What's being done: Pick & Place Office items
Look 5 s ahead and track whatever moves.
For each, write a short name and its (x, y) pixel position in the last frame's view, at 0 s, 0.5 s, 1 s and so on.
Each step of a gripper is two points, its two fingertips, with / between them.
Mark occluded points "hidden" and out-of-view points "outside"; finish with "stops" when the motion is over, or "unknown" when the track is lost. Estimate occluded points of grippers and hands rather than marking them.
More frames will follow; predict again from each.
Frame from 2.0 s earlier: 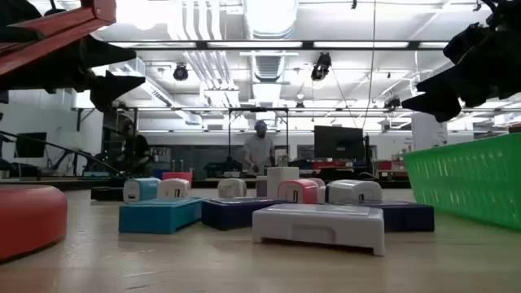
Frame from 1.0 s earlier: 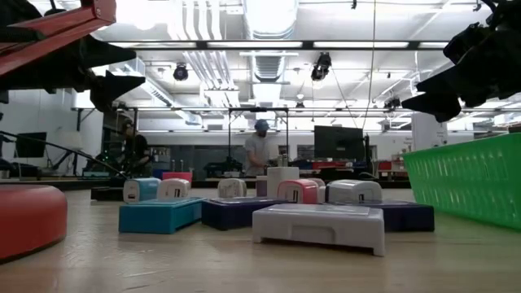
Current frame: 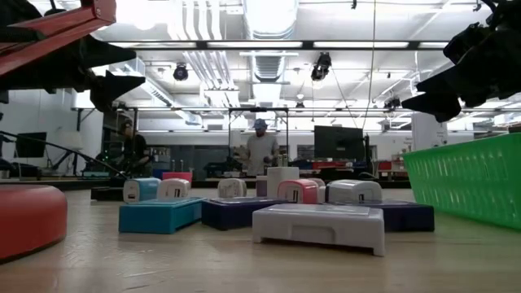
robot's right gripper: (416, 89)/(402, 105) (416, 90)/(402, 105) (416, 91)/(399, 95) (410, 38)/(396, 56) (411, 34)/(396, 54) (408, 46)/(394, 68) (397, 64)/(387, 84) (392, 75)/(383, 95) (386, 92)/(379, 111) (372, 89)/(365, 107) (351, 113)/(347, 126)

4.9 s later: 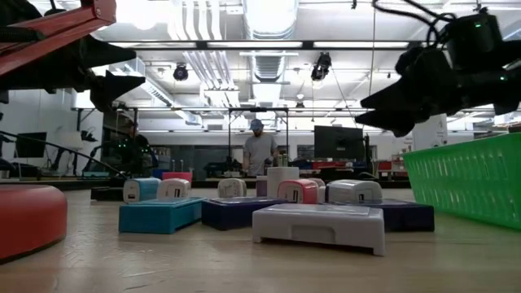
white and coral USB charger: (313, 189) (313, 189) (313, 189) (313, 189) (313, 189) (308, 188) (299, 185) (299, 186) hidden hidden hidden
robot's right gripper: (357, 108)/(352, 122) (340, 149)/(330, 147) (330, 157)/(311, 155) (323, 177)/(298, 168) (324, 193)/(299, 183) (318, 191)/(301, 184) (301, 175)/(289, 169) (305, 181)/(291, 174) (303, 182)/(291, 176) (297, 201)/(283, 192) (293, 196)/(286, 192)

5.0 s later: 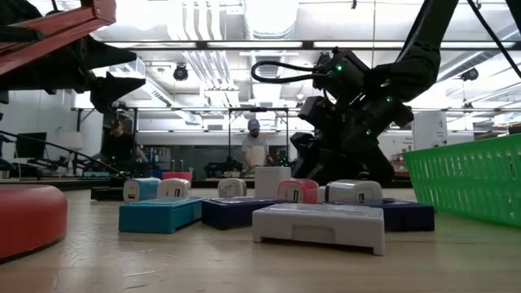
white and coral USB charger: hidden (304, 123) (348, 82) (406, 94) (459, 131) (487, 185) (490, 198) (490, 199) (490, 199) (491, 196) (492, 188)
robot's right gripper: (293, 196)/(286, 192) (301, 127)/(295, 126) (348, 83)/(341, 89) (415, 97)/(406, 105) (471, 130)/(450, 136) (510, 201)/(481, 199) (508, 188)/(472, 189) (511, 187)/(472, 188) (391, 71)/(374, 77) (357, 120)/(336, 116) (337, 143)/(309, 136)

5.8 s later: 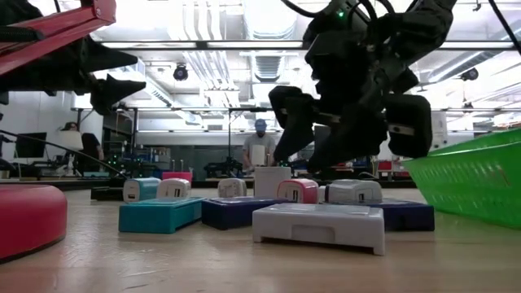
white and coral USB charger: (495, 175) (493, 184) (491, 192) (490, 199) stops
pink USB charger: (298, 193) (298, 193) (298, 193) (298, 193) (298, 193) (298, 193) (304, 193) (313, 193) stops
robot's right gripper: (306, 170)/(278, 160) (307, 160)/(278, 152) (321, 135)/(291, 128) (309, 152)/(279, 146) (297, 168)/(277, 165) (280, 173)/(264, 170) (291, 179)/(271, 174) (289, 175)/(256, 165) (307, 154)/(268, 150) (327, 158)/(283, 155) (328, 169)/(284, 163)

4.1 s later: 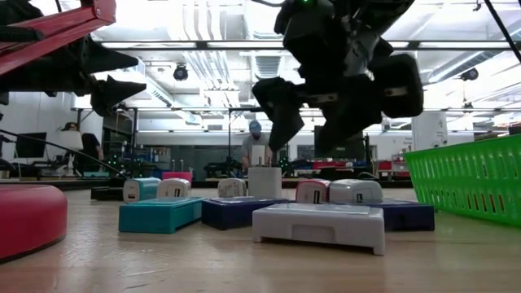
white and coral USB charger: (490, 199) (490, 199) (490, 199) (491, 194) (486, 184) (471, 198) stops
pink USB charger: (313, 193) (313, 193) (313, 193) (313, 193) (310, 193) (304, 193) (296, 192) (289, 155) (328, 86) (412, 67) (491, 112)
white and silver USB charger: (356, 194) (356, 194) (356, 194) (355, 192) (342, 189) (323, 195) stops
green plastic basket: (471, 181) (471, 181) (471, 181) (472, 180) (478, 179) (484, 179) stops
navy plastic case: (381, 216) (381, 216) (381, 216) (383, 216) (389, 217) stops
robot's right gripper: (317, 150)/(275, 149) (328, 159)/(283, 156) (328, 172)/(284, 166) (332, 178)/(288, 171) (326, 213)/(284, 207) (323, 211)/(288, 206) (298, 205)/(278, 200) (280, 160)/(264, 156) (327, 83)/(313, 90) (412, 69)/(395, 83) outside/(497, 129)

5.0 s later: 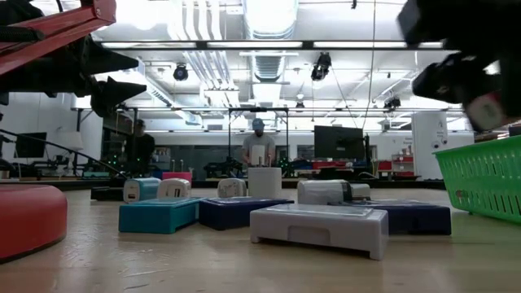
small white charger: (354, 192) (354, 192) (354, 192) (354, 192) (354, 192) (354, 192) (354, 192) (354, 192) (353, 192) (351, 189) (347, 184)
robot's right gripper: (518, 117)/(490, 129) outside outside outside outside/(506, 129) (420, 66)/(389, 72) (373, 109)/(349, 105) (367, 139)/(341, 135) (362, 171)/(335, 163) (354, 192)/(329, 187) (354, 201)/(330, 197)

